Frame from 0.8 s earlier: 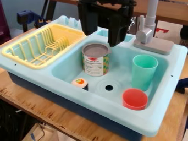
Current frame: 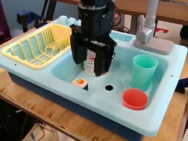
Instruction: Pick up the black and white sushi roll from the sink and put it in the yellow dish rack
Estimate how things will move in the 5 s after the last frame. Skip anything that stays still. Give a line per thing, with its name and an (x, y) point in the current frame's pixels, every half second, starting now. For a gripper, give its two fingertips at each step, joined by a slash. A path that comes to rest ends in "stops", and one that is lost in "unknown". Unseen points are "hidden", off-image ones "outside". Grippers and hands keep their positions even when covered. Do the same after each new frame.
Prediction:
black and white sushi roll: (80, 87) (80, 87) (80, 87) (80, 87) (80, 87) (69, 57) (49, 40) (23, 43) (31, 51) (32, 53) (33, 55)
black robot gripper: (79, 63)/(100, 76) (74, 74)/(94, 85) (70, 80)/(90, 90) (70, 88)/(90, 96) (73, 90)/(88, 96) (62, 64)/(79, 70) (42, 49)/(60, 54) (17, 51)/(33, 54) (26, 57)/(41, 60) (24, 59)/(41, 61) (24, 52)/(44, 54)

